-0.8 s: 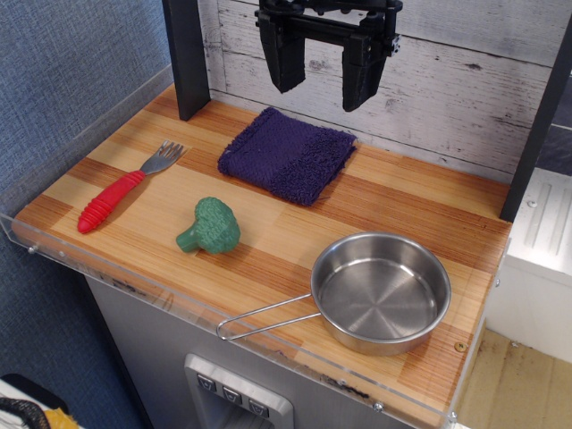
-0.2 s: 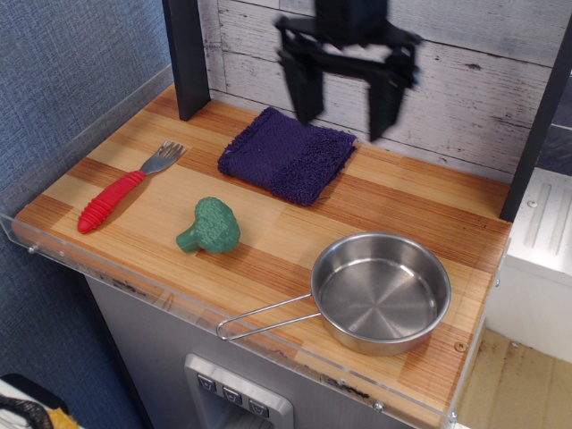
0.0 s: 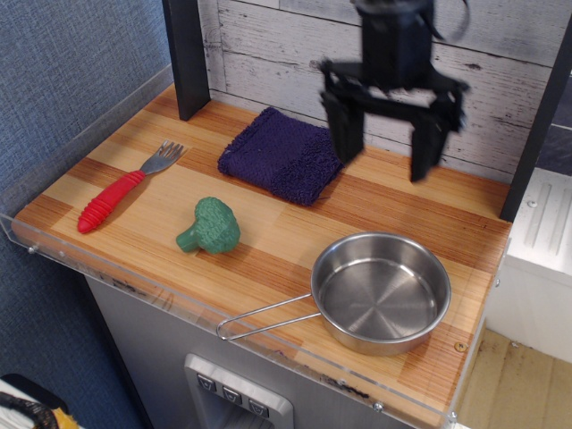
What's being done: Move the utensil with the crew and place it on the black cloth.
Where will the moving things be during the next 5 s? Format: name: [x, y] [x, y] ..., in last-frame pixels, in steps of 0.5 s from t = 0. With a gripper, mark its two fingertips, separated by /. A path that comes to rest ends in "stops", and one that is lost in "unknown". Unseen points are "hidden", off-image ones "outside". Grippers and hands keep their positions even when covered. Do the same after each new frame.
small steel pan with wire handle: [374, 294] [374, 294] [374, 294] [374, 294] [374, 294] [387, 304] [398, 308] [407, 250] [343, 195] [277, 150] [220, 105]
black robot gripper: [348, 160]/[418, 179] [371, 217]/[438, 248] [355, 234]/[415, 273] [312, 241]/[366, 277] [304, 266]/[354, 299] [322, 279]/[349, 298] [335, 285]/[348, 295] [339, 228]/[351, 237] [284, 186]/[295, 193] [225, 149]/[236, 155] [173, 106]/[183, 112]

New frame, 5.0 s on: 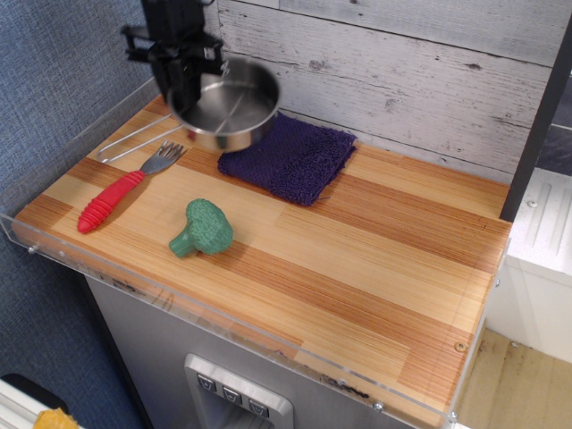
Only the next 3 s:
small steel pan with wire handle: [220, 105] [259, 117] [275, 126] [283, 130] [300, 134] [313, 137] [313, 137]
black robot gripper: [173, 106]/[183, 112] [214, 118]/[224, 124] [229, 129]/[241, 134] [230, 132]/[255, 139] [251, 110]/[295, 123] [294, 81]/[352, 101] [329, 104]/[397, 130]

